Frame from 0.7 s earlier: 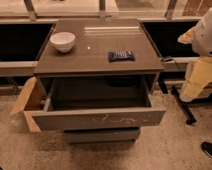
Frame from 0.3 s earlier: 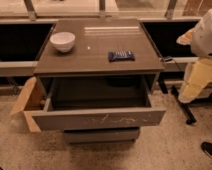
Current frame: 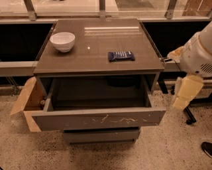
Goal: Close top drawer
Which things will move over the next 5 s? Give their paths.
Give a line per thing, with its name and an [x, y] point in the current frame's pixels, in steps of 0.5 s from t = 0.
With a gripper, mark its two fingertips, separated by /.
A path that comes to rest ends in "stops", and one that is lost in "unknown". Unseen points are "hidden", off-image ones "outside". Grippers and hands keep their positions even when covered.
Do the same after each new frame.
gray scratched drawer: [99, 104] [99, 104] [99, 104] [99, 104] [99, 104] [99, 104] [99, 102] [98, 100] [98, 100] [98, 94] [97, 89]
robot gripper with yellow fingers: [168, 56]/[174, 111] [157, 69]/[165, 121] [146, 89]/[152, 124] [138, 108]/[141, 124] [134, 119]/[136, 124] [131, 119]/[133, 123] [131, 117]/[132, 120] [131, 114]/[133, 122] [132, 111]/[134, 129] [134, 101]/[136, 133] [134, 94]/[135, 122]

